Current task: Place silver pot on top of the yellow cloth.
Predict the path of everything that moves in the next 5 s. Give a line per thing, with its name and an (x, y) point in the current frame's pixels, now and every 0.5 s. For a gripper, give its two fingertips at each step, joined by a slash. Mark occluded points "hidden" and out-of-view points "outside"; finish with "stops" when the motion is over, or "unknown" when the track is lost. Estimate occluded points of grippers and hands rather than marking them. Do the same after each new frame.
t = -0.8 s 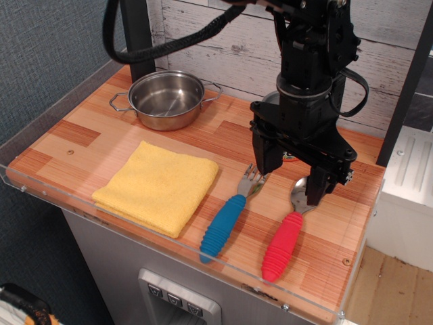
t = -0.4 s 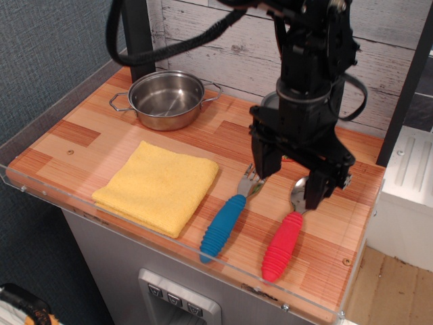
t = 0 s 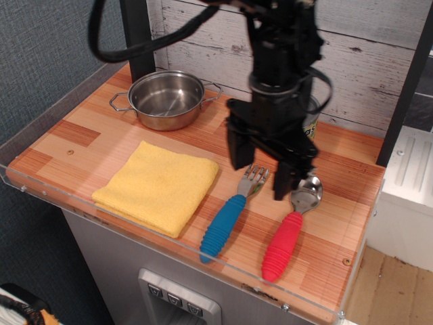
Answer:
silver pot: (166, 100) (166, 100) (166, 100) (166, 100) (166, 100) (166, 100) (165, 97) (161, 96) (157, 107) (149, 118) (141, 150)
black robot gripper: (242, 166)/(281, 197) (206, 142)/(242, 169) (184, 115)/(218, 138) (179, 100)/(209, 120) (181, 101)/(207, 119) (180, 109)/(201, 126) (181, 114)/(193, 126) (176, 112)/(182, 119) (176, 121)/(182, 129) (174, 134)/(181, 143) (169, 170)/(175, 179)

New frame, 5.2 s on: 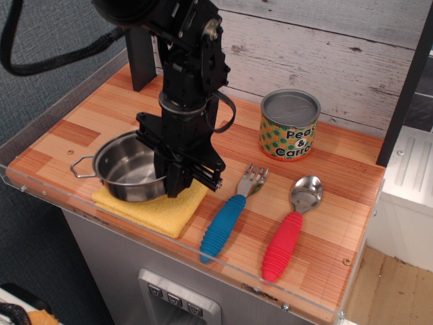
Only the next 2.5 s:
silver pot: (139, 165) (148, 167) (153, 171) (155, 175) stops
black robot gripper: (166, 186)/(173, 196) (174, 189)/(181, 198) (177, 192)/(184, 202) (170, 195)/(184, 206) (157, 174)/(186, 191) (151, 139)/(188, 162)

